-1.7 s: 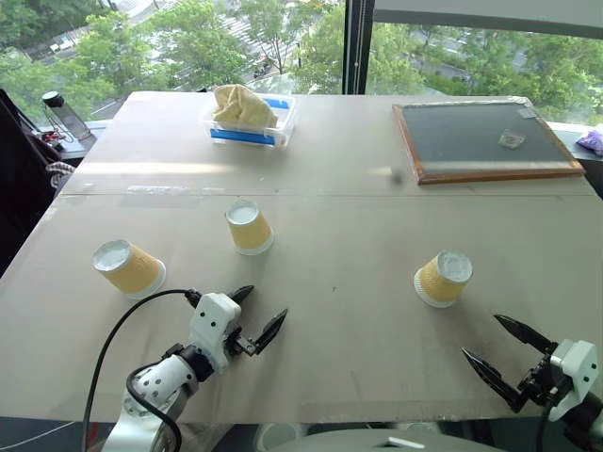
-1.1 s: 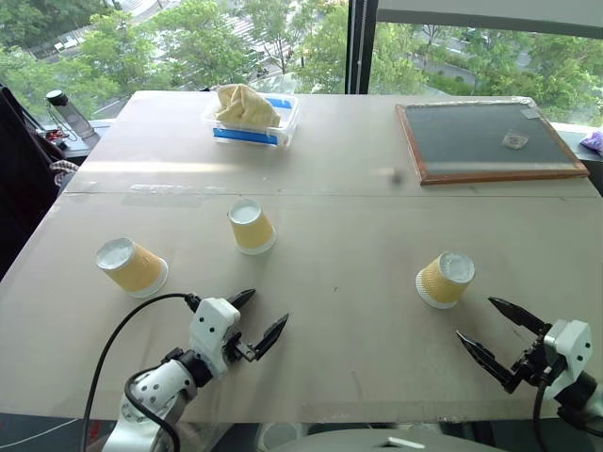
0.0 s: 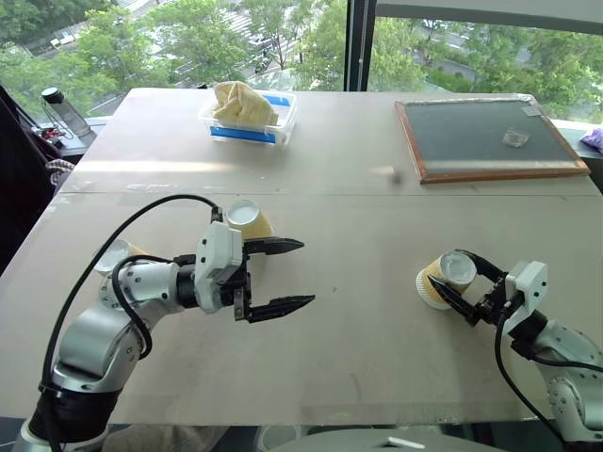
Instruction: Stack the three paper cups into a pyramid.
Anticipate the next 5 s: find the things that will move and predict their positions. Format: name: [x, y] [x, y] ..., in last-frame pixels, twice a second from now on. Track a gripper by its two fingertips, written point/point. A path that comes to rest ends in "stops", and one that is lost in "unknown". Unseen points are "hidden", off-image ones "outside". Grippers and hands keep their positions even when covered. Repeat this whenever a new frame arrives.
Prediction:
yellow paper cup: [445, 279] [419, 253] [392, 227] [387, 221] [387, 221] [387, 221] [394, 222] [396, 222] stops
yellow paper cup: [250, 227] [250, 227] [250, 227] [250, 227] [250, 227] [250, 227] [274, 204] [325, 204] [355, 211] [359, 214] [358, 217]
left gripper: [304, 245]/[316, 297] [292, 230]/[310, 275] [280, 215]/[304, 254] [239, 205]/[277, 227] [210, 214]/[255, 222] [226, 210]/[266, 214] [256, 186]/[291, 189] [313, 185]/[343, 191] [345, 191]/[374, 200] [348, 195]/[383, 210] [322, 202]/[360, 223]
right gripper: [455, 250]/[428, 275] [429, 226]/[400, 251] [403, 202]/[373, 227] [429, 222]/[402, 255] [455, 247]/[432, 292] [449, 251]/[429, 304] [453, 244]/[427, 293] [462, 239]/[430, 280] [469, 241]/[434, 278] [470, 241]/[434, 279] [465, 243]/[432, 285]

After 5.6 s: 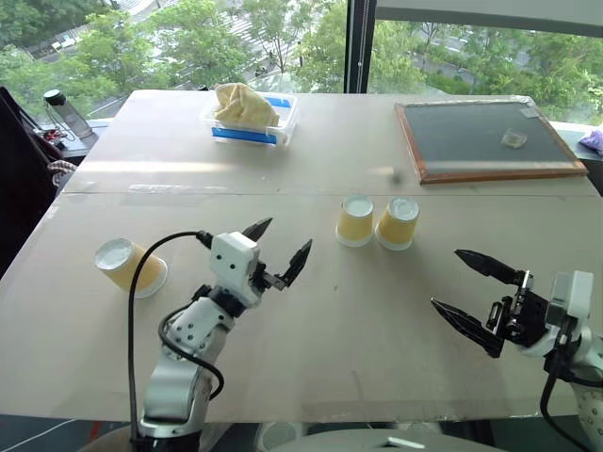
yellow paper cup: [131, 268] [134, 265] [134, 262] [133, 261] [132, 261] [129, 246] [124, 224] [292, 138] [367, 149] [385, 170] [383, 180]
left gripper: [273, 218]/[312, 239] [147, 233]/[206, 234] [116, 245]/[175, 236] [113, 247]/[164, 236] [111, 247]/[153, 235] [106, 234]/[142, 221] [100, 216]/[129, 204] [280, 117]/[307, 127] [365, 121]/[385, 145] [386, 142]/[402, 169] [388, 148]/[404, 182]
right gripper: [454, 251]/[431, 299] [435, 247]/[421, 304] [422, 252]/[412, 312] [419, 252]/[408, 312] [418, 250]/[406, 309] [417, 250]/[405, 309] [418, 250]/[406, 309] [467, 233]/[432, 274] [499, 239]/[454, 278] [510, 243]/[462, 284] [512, 244]/[463, 285]

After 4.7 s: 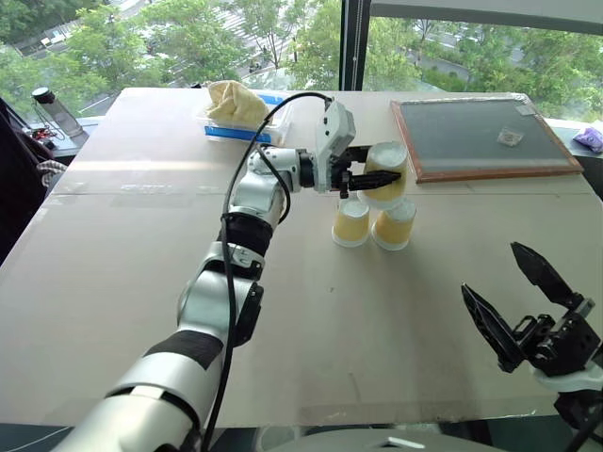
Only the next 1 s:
left gripper: [385, 149]/[401, 174] [390, 148]/[405, 186] [376, 99]/[393, 145]

